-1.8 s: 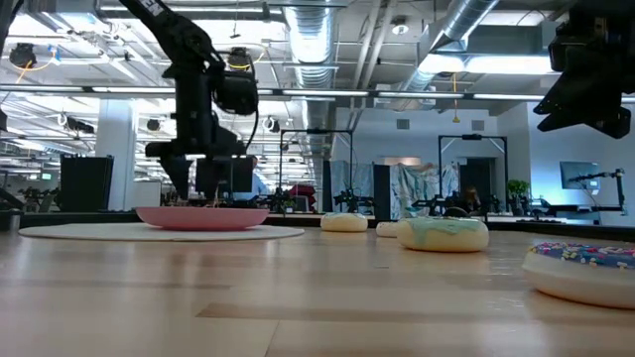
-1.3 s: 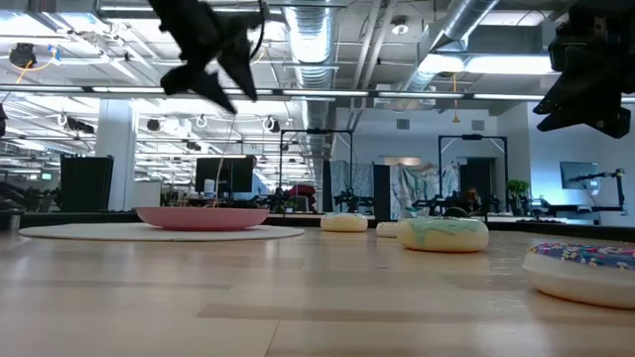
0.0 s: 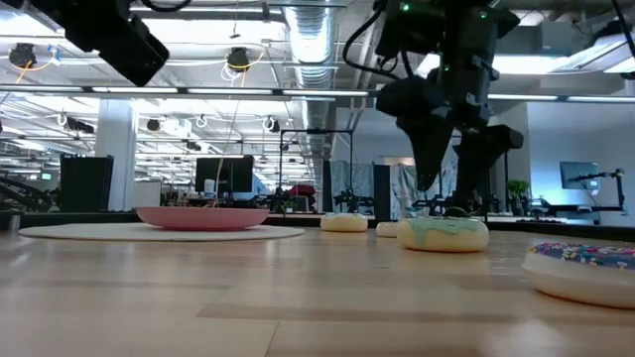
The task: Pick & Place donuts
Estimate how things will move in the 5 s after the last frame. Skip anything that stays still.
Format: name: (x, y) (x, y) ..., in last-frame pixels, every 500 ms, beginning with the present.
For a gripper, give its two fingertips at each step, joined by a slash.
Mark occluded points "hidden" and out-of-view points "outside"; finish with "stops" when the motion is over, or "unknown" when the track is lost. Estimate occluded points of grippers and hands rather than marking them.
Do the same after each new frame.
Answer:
green frosted donut: (443, 234) (442, 234) (438, 226) (438, 195) hidden hidden hidden hidden hidden hidden hidden
robot's left gripper: (160, 64)/(160, 64) (145, 53)/(145, 53) (147, 51)/(147, 51) (150, 52)/(150, 52) (150, 52)/(150, 52) (153, 51)/(153, 51) (161, 38)/(161, 38) (163, 40)/(163, 40) stops
robot's right gripper: (427, 195)/(461, 204) (437, 228)/(474, 232) (441, 240)/(466, 241) (454, 178)/(474, 185) outside outside outside outside outside outside outside

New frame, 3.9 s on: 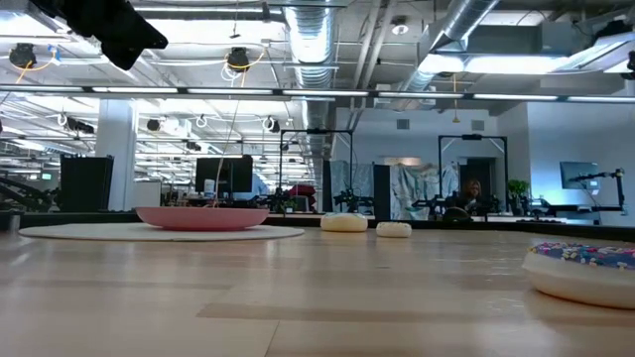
robot's left gripper: (166, 42)/(166, 42) (167, 43)/(166, 43) (167, 43)/(167, 43) (167, 43)/(167, 43) (183, 17)/(183, 17) (224, 41)/(226, 16) (307, 110)/(331, 88) (370, 173)/(406, 164) (378, 216)/(417, 215) (375, 217)/(413, 218) (377, 233)/(415, 235)
robot's right gripper: outside outside outside outside (517, 76)/(540, 102) (510, 142)/(524, 151) (524, 187)/(530, 193) (564, 192)/(568, 196) (578, 191)/(580, 195) stops

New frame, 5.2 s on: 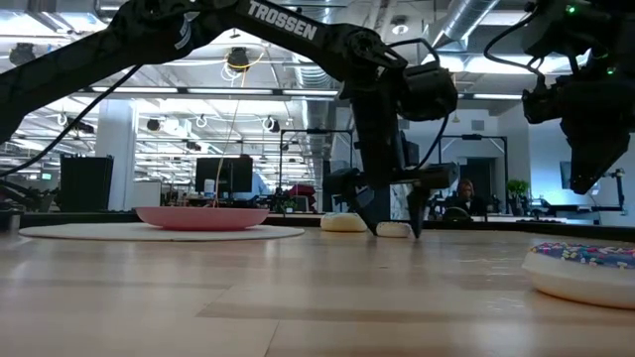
small white donut: (394, 230) (346, 208) (297, 185) (249, 163) (188, 189) (164, 199) hidden hidden hidden hidden hidden
robot's left gripper: (378, 234)/(415, 236) (381, 234)/(408, 235) (316, 181)/(335, 188) (238, 164)/(254, 173) (152, 193)/(175, 197) (161, 201)/(178, 207) (162, 200)/(183, 208) (198, 161)/(224, 160) (248, 112)/(249, 111) (227, 113)/(227, 112) (181, 103)/(181, 103)
robot's right gripper: (580, 192)/(582, 195) (579, 192)/(582, 195) (580, 192)/(582, 195) (578, 192)/(581, 195) (536, 176)/(542, 183) (521, 168)/(531, 177) (518, 167)/(529, 176) (518, 167)/(528, 176) (472, 160)/(483, 170) (397, 141)/(411, 156) (344, 189)/(370, 195)

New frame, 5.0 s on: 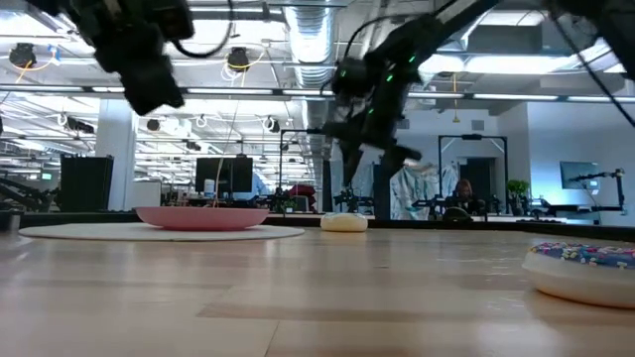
pale yellow donut: (344, 222) (344, 222) (344, 222) (341, 222) (338, 222) (338, 222) (338, 222) (345, 185) (441, 87) (627, 30) hidden
robot's left gripper: (181, 103)/(181, 103) (144, 90)/(144, 90) (126, 93)/(126, 93) (122, 93)/(122, 93) (118, 93)/(118, 93) (107, 93)/(107, 93) (105, 93)/(105, 93) (107, 92)/(107, 92) (151, 72)/(151, 72) (188, 73)/(188, 73) (186, 57)/(186, 57)
robot's right gripper: (344, 189)/(370, 195) (343, 219)/(371, 223) (341, 217)/(364, 221) (346, 219)/(359, 221) (343, 219)/(357, 221) (341, 231)/(363, 233) (342, 226)/(355, 228) (343, 201)/(356, 204) (440, 99)/(451, 109) outside outside

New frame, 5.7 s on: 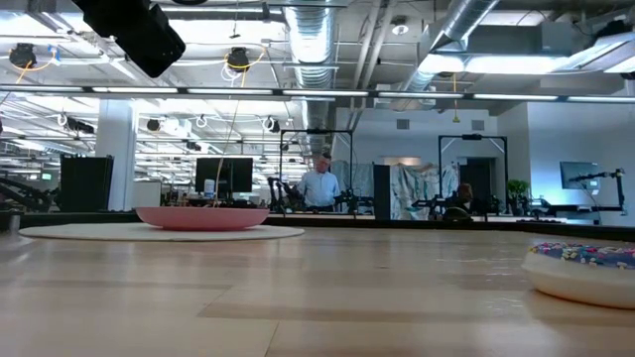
robot's left gripper: (178, 55)/(178, 55) (179, 56)/(179, 56) (180, 56)/(180, 56) (180, 56)/(180, 56) (180, 55)/(180, 55) outside outside outside (600, 87)/outside (609, 241)/outside (569, 263)/outside

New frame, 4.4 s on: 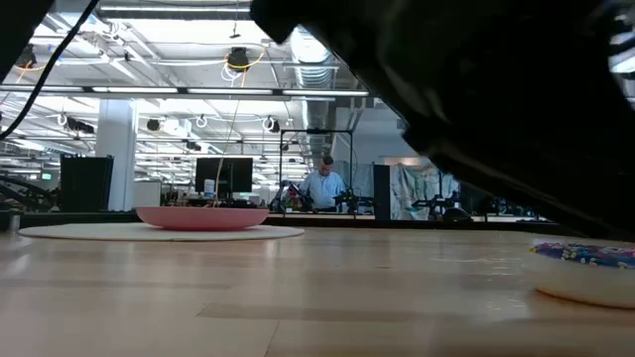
blue donut with sprinkles: (589, 275) (589, 275) (589, 275) (542, 237) (389, 66) (304, 128) (218, 190) (195, 210) hidden hidden hidden
robot's left gripper: (615, 227)/outside (571, 268)/outside (575, 273)/(628, 313) (529, 232)/(569, 245) (386, 77)/(396, 60) (255, 141)/(262, 132) (203, 195)/(215, 195) (200, 211)/(215, 211) (239, 145)/(255, 135) (192, 96)/(191, 94) (113, 87)/(113, 87)
robot's right gripper: outside outside outside outside outside outside (616, 67)/outside (588, 64)/(608, 84) (586, 51)/(606, 74) (577, 49)/(586, 73) outside/(308, 38)

